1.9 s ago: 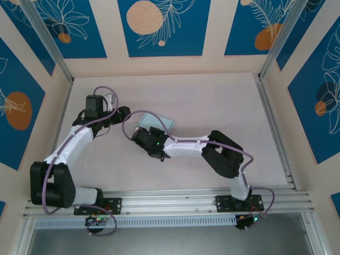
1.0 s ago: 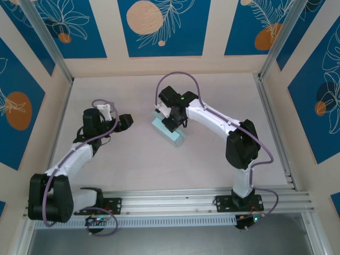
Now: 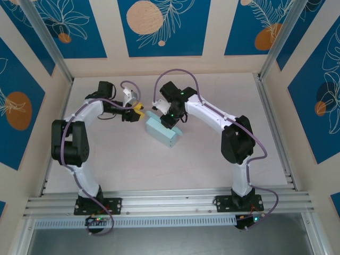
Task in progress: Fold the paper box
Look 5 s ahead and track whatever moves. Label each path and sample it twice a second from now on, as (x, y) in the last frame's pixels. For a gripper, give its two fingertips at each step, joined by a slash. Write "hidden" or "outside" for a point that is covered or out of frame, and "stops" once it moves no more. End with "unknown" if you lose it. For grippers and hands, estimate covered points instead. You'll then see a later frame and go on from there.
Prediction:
robot's left gripper: (144, 109)/(145, 115) (147, 112)/(147, 117) (148, 110)/(149, 117) (148, 114)/(148, 116) (146, 119)/(146, 119) stops
robot's right gripper: (166, 125)/(166, 125) (166, 125)/(166, 125) (165, 126)/(165, 125) (165, 125)/(165, 125) (163, 125)/(168, 120) (175, 114)/(184, 109) (179, 118)/(187, 114) (179, 117)/(181, 116) (180, 118)/(180, 118) (178, 118)/(180, 118) (177, 119)/(180, 118)

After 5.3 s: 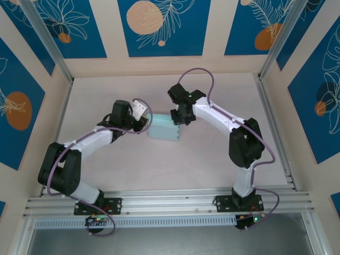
robot's left gripper: (147, 120)/(147, 120) (147, 120)/(147, 120) (147, 120)/(147, 120) (145, 122)/(145, 122) (143, 120)/(143, 120) (143, 121)/(143, 121) (144, 120)/(144, 120) (142, 120)/(148, 124) (135, 109)/(144, 114) (135, 120)/(141, 125) (137, 119)/(141, 122)
robot's right gripper: (177, 122)/(181, 121) (179, 120)/(183, 119) (183, 122)/(184, 122) (180, 119)/(180, 119) (177, 120)/(177, 120) (176, 121)/(176, 121) (176, 121)/(176, 121) (175, 122)/(175, 122) stops

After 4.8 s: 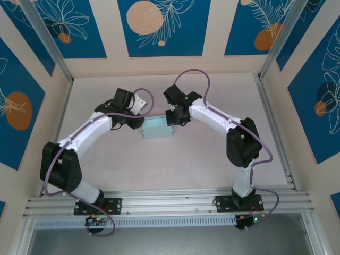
robot's left gripper: (136, 117)/(141, 121) (139, 121)/(139, 121) (141, 120)/(141, 120) (140, 122)/(143, 122) (142, 122)/(143, 122) (140, 124)/(145, 124) (139, 128)/(142, 128) (141, 128)/(141, 128) (143, 126)/(144, 126) (141, 126)/(143, 126) (139, 127)/(144, 127)

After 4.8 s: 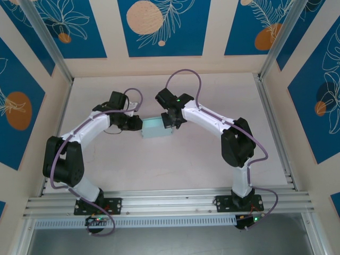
robot's left gripper: (141, 127)/(142, 127) (134, 122)/(142, 122) (130, 110)/(139, 110) (134, 118)/(141, 118) (135, 120)/(141, 120) (135, 119)/(141, 119) (136, 119)/(142, 119) (136, 119)/(142, 119) (136, 120)/(142, 119) (139, 124)/(146, 124) (140, 126)/(143, 126)
robot's right gripper: (172, 123)/(172, 123) (172, 123)/(172, 123) (172, 123)/(172, 123) (171, 123)/(171, 123) (171, 123)/(171, 123) (169, 125)/(177, 122) (161, 123)/(171, 121) (164, 121)/(173, 121) stops

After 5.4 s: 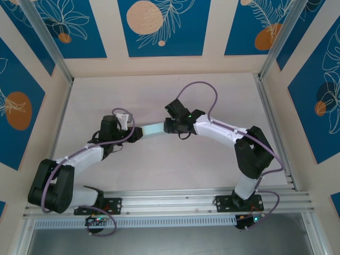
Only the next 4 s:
light blue paper box: (156, 130) (157, 133) (158, 135) (163, 132) (166, 129) stops
robot's left gripper: (141, 132)/(144, 132) (142, 147)/(146, 147) (139, 136)/(147, 135) (148, 133)/(152, 132) (143, 126)/(153, 123) (103, 125)/(122, 123) (95, 128)/(114, 128) (104, 123)/(122, 125) (103, 120)/(121, 122)
robot's right gripper: (167, 128)/(172, 128) (172, 150)/(177, 150) (170, 135)/(178, 135) (174, 131)/(180, 132) (178, 125)/(187, 125) (205, 112)/(225, 115) (210, 119)/(229, 117) (217, 117)/(236, 117) (215, 119)/(232, 119)

